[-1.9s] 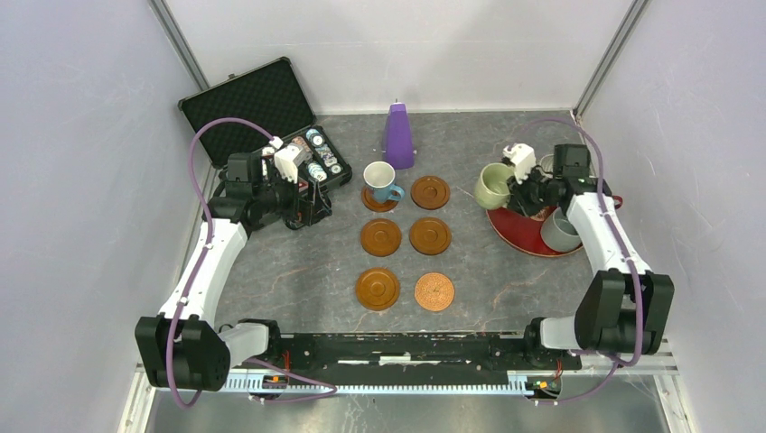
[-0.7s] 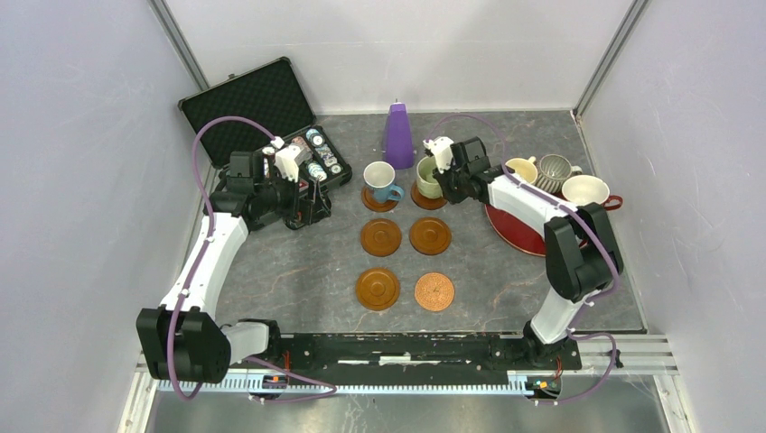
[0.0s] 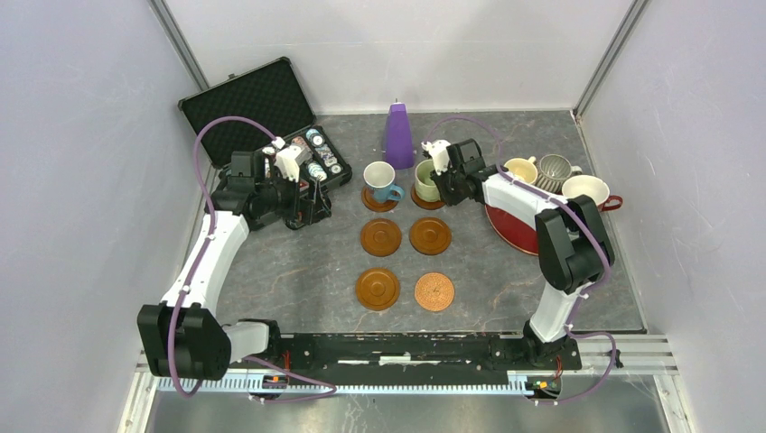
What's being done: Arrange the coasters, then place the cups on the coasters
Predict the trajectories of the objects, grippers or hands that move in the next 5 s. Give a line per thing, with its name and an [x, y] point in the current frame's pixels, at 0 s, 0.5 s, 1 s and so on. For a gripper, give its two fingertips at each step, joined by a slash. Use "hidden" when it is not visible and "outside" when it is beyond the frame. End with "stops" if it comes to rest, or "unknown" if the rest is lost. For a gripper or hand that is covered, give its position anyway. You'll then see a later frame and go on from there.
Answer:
grey mug: hidden hidden [561, 228] [561, 228] [561, 228] [561, 228] [561, 228] [558, 226] [537, 217] [529, 213] [529, 213]
robot's right gripper: [443, 198]/[446, 196] [443, 198]/[448, 195] [436, 201]/[454, 188] [474, 194]/[498, 174] [538, 214]/[563, 194] [595, 227]/[619, 210] [605, 227]/[619, 219] [580, 234]/[592, 227] [537, 231]/[547, 222] [553, 234]/[570, 218] [553, 236]/[569, 219]

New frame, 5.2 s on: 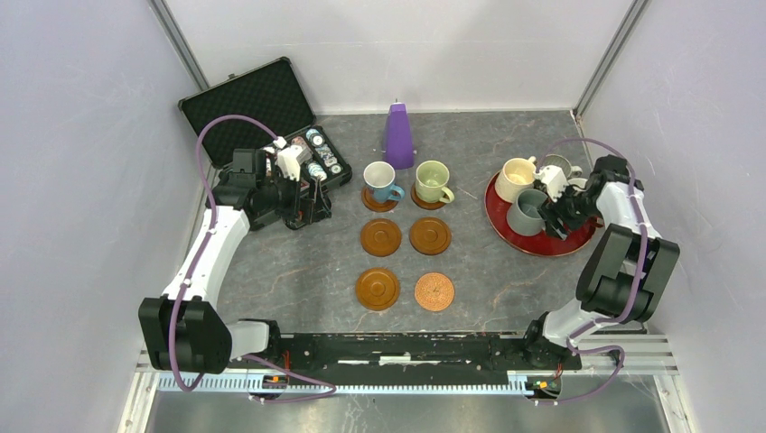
grey mug: [528, 213] [527, 214] [527, 215] [522, 216] [475, 215] [410, 240] [383, 241] [378, 233] stops
robot's left gripper: [304, 205]/[329, 213] [305, 206]/[330, 214] [306, 206]/[330, 214] [307, 207]/[331, 214] [307, 206]/[331, 214] [298, 204]/[324, 211] [287, 197]/[315, 204] stops
robot's right gripper: [547, 233]/[559, 217] [541, 235]/[550, 225] [543, 234]/[546, 230] [542, 235]/[546, 231] [488, 230]/[491, 225] [422, 252]/[424, 247] [399, 248]/[402, 243] [395, 247]/[399, 243] [395, 247]/[399, 243] [390, 249]/[399, 240] [383, 253]/[394, 241]

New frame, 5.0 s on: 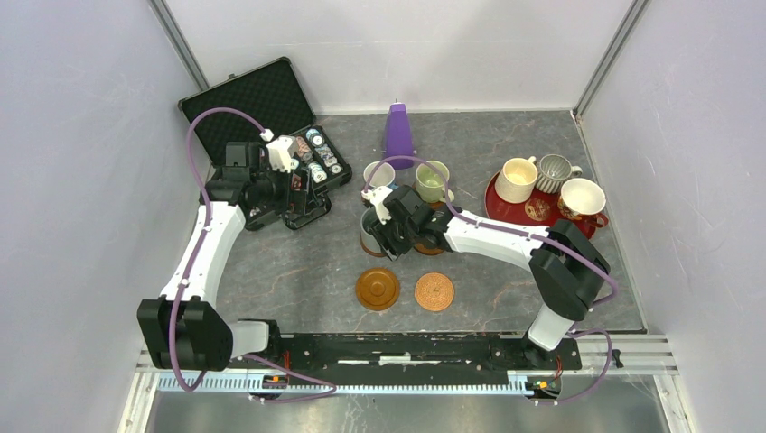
red cup with white interior: [583, 197] [583, 197] [583, 197] [583, 197] hidden [583, 198] [581, 199] [577, 199] [573, 200] [564, 215] [491, 206]
robot's left gripper: [288, 198]/[317, 204] [289, 198]/[318, 204] [291, 198]/[319, 204] [293, 198]/[320, 204] [293, 199]/[320, 206] [301, 202]/[325, 212] stops
robot's right gripper: [383, 252]/[394, 241] [386, 252]/[401, 235] [400, 243]/[414, 225] [419, 226]/[433, 202] [506, 206]/[527, 185] [583, 214]/[604, 193] [597, 233]/[615, 215] [585, 232]/[598, 219] [589, 226]/[592, 223] [579, 240]/[582, 237] [510, 229]/[513, 225]

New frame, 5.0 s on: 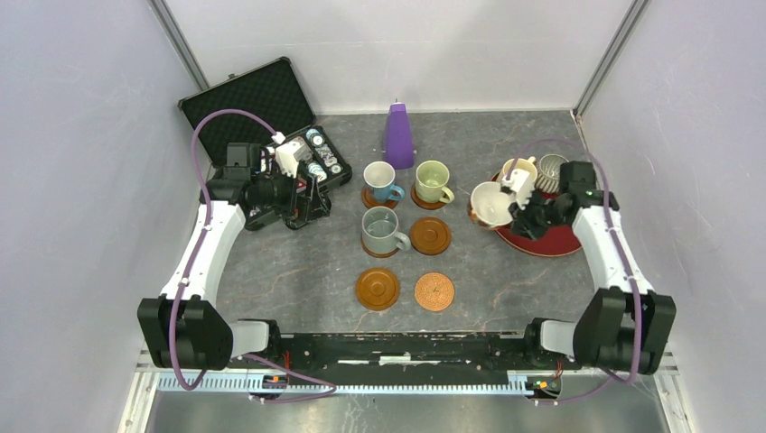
red cup with white interior: [491, 206] [450, 224] [433, 224] stops
robot's right gripper: [511, 229]/[514, 225] [469, 245]/[471, 241] [455, 245]/[458, 241] [454, 247]/[457, 243] [447, 249]/[457, 234] [475, 234]/[492, 210] [536, 187]/[558, 170] [572, 181]/[590, 161] [578, 185]/[589, 161] [574, 186]/[582, 161] [573, 188]/[576, 173]

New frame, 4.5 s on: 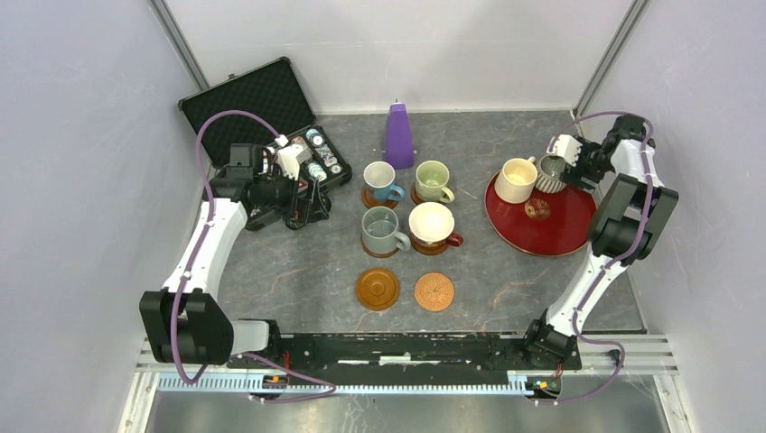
grey ribbed cup: [552, 175] [552, 175] [552, 175] [552, 176] [552, 183] [547, 186] [511, 170] [427, 217] [395, 244] [383, 266] [377, 282]
robot's right gripper: [573, 186]/[581, 162] [573, 189]/[577, 174] [567, 193]/[574, 176] [567, 190]/[571, 181] [570, 200]/[572, 196] [567, 203]/[571, 199] [510, 194]/[514, 191] [432, 237]/[435, 232] [406, 277]/[408, 271] [399, 292]/[401, 287] [397, 294]/[400, 289]

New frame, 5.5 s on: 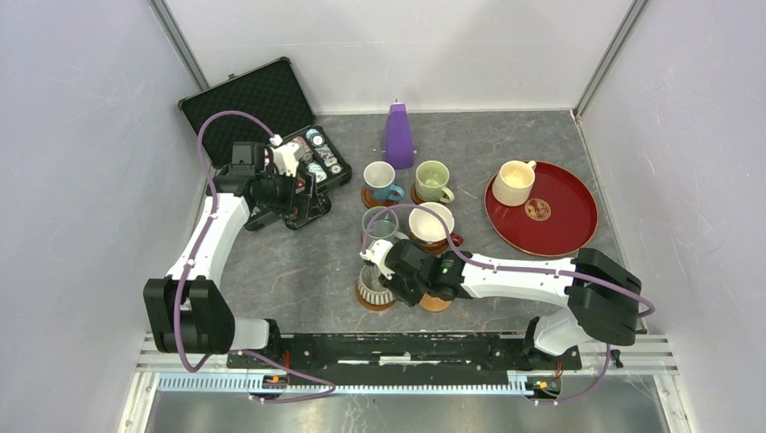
robot's right gripper: [398, 296]/[400, 291] [391, 300]/[399, 287] [394, 311]/[402, 294] [409, 307]/[408, 272] [480, 171]/[497, 145] [526, 137]/[544, 130] [525, 156]/[538, 150] [543, 178]/[555, 172] [555, 198]/[573, 184] [535, 209]/[549, 191] [532, 214]/[537, 208]

